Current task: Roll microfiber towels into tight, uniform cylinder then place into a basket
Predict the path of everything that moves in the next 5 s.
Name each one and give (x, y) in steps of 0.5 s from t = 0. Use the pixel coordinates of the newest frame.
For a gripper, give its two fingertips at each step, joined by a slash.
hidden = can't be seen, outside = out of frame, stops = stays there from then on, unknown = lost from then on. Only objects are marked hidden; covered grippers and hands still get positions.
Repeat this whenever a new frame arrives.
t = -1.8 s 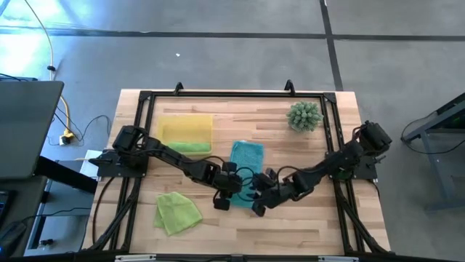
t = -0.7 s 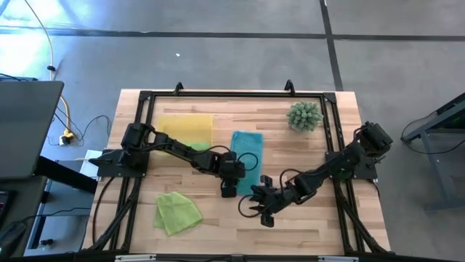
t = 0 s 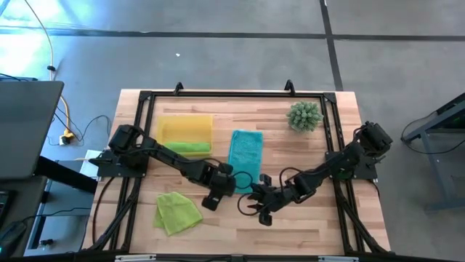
robot's left gripper: (227, 188)/(225, 192) (224, 183)/(221, 186) (231, 167)/(230, 173) (220, 182)/(217, 187) (222, 186)/(219, 192) (227, 181)/(221, 186) (228, 183)/(222, 187) (227, 187)/(223, 193) (227, 191)/(226, 191) stops
robot's right gripper: (247, 207)/(248, 200) (255, 211)/(254, 204) (280, 203)/(278, 191) (275, 187)/(276, 175) (263, 191)/(262, 179) (258, 198)/(255, 187) (257, 197)/(254, 186) (256, 196)/(256, 188) (257, 192)/(257, 192) (256, 193)/(256, 193) (255, 188)/(255, 188)

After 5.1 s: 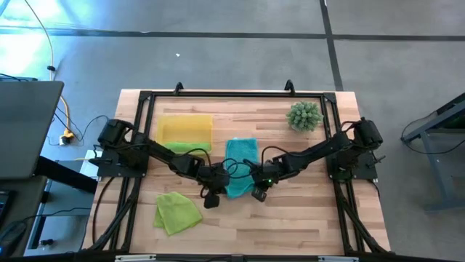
robot's left gripper: (226, 193)/(226, 193) (224, 180)/(225, 181) (224, 187)/(224, 192) (231, 179)/(231, 184) (229, 178)/(229, 183) (229, 179)/(230, 184) (229, 179)/(230, 184) (230, 182)/(230, 187) (227, 188)/(227, 193) (228, 188)/(228, 193) (225, 191)/(223, 197)
robot's right gripper: (254, 186)/(254, 186) (253, 181)/(253, 181) (254, 183)/(254, 183) (254, 183)/(254, 183) (254, 185)/(255, 183) (250, 190)/(250, 185) (250, 191)/(250, 181) (253, 191)/(253, 182) (254, 188)/(254, 186) (252, 194)/(252, 194) (248, 194)/(248, 194)

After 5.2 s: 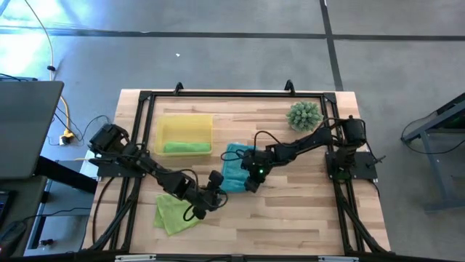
robot's left gripper: (225, 194)/(222, 199) (225, 188)/(223, 194) (226, 180)/(224, 188) (225, 180)/(223, 187) (224, 175)/(222, 182) (221, 183)/(221, 183) (222, 196)/(222, 196) (222, 194)/(222, 194) (222, 194)/(222, 195) (221, 195)/(221, 196) (222, 199)/(221, 203)
robot's right gripper: (246, 190)/(246, 190) (245, 188)/(245, 188) (245, 188)/(245, 188) (245, 188)/(246, 188) (246, 188)/(246, 188) (245, 189)/(246, 187) (250, 191)/(248, 184) (252, 199)/(250, 190) (250, 197)/(249, 189) (252, 194)/(252, 194) (252, 190)/(252, 190)

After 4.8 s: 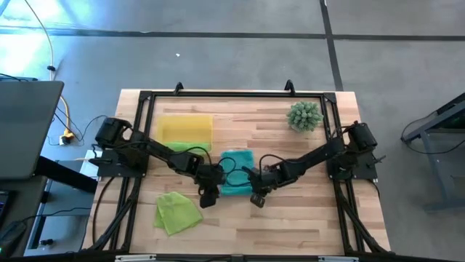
robot's left gripper: (218, 195)/(218, 198) (228, 194)/(226, 200) (230, 192)/(228, 199) (226, 185)/(225, 193) (225, 186)/(224, 193) (225, 186)/(225, 193) (225, 186)/(225, 193) (225, 186)/(225, 193) (221, 189)/(220, 196) stops
robot's right gripper: (253, 191)/(253, 191) (251, 190)/(251, 190) (251, 190)/(251, 190) (250, 190)/(251, 189) (253, 195)/(251, 188) (249, 195)/(247, 188) (247, 188)/(247, 181) (248, 186)/(248, 180) (249, 187)/(249, 186) (248, 193)/(248, 193) (247, 186)/(247, 186)

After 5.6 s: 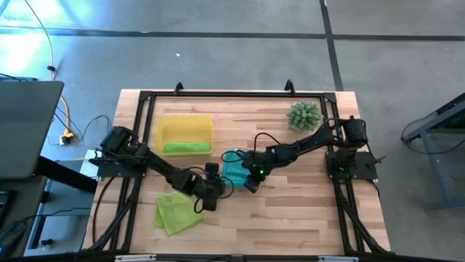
teal microfiber towel: (236, 170) (234, 184) stops
robot's left gripper: (224, 181)/(223, 189) (221, 207)/(220, 208) (219, 204)/(219, 204) (219, 203)/(219, 203) (219, 201)/(219, 202) (220, 201)/(220, 202) (222, 201)/(222, 203) (221, 200)/(222, 203) (218, 203)/(216, 207) (222, 200)/(220, 207) (224, 190)/(223, 199)
robot's right gripper: (246, 186)/(246, 186) (246, 194)/(246, 194) (245, 196)/(245, 196) (250, 193)/(250, 187) (250, 205)/(248, 199) (247, 197)/(245, 191) (248, 194)/(246, 188) (249, 193)/(249, 192) (249, 198)/(249, 198) (248, 194)/(248, 194) (247, 194)/(247, 194)

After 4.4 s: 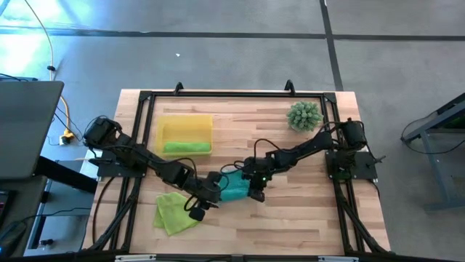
robot's left gripper: (221, 202)/(218, 208) (225, 192)/(223, 201) (223, 189)/(222, 198) (221, 200)/(221, 200) (220, 199)/(220, 200) (220, 199)/(220, 200) (220, 199)/(220, 200) (220, 199)/(220, 200) (219, 201)/(219, 203) (209, 196)/(208, 201) (219, 197)/(218, 202)
robot's right gripper: (248, 194)/(248, 194) (247, 194)/(247, 194) (247, 194)/(247, 194) (246, 193)/(246, 191) (247, 193)/(245, 188) (246, 191)/(245, 187) (244, 192)/(241, 185) (242, 187)/(240, 181) (244, 186)/(244, 184) (248, 196)/(248, 196) (249, 193)/(249, 193)

